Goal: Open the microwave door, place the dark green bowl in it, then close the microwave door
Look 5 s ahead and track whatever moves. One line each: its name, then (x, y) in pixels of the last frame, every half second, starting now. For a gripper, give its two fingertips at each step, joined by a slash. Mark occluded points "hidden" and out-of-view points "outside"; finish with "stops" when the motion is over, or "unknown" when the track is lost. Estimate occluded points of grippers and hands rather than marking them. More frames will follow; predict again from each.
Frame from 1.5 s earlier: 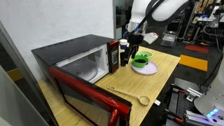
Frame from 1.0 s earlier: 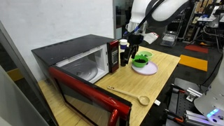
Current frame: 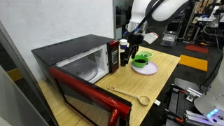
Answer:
gripper: (132, 58)/(126, 63) (132, 58)/(126, 63) (132, 58)/(126, 63) (132, 58)/(126, 63) (132, 58)/(126, 63) (132, 58)/(126, 62) (135, 54)/(130, 58) (138, 53)/(136, 57) (140, 54)/(140, 57) stops

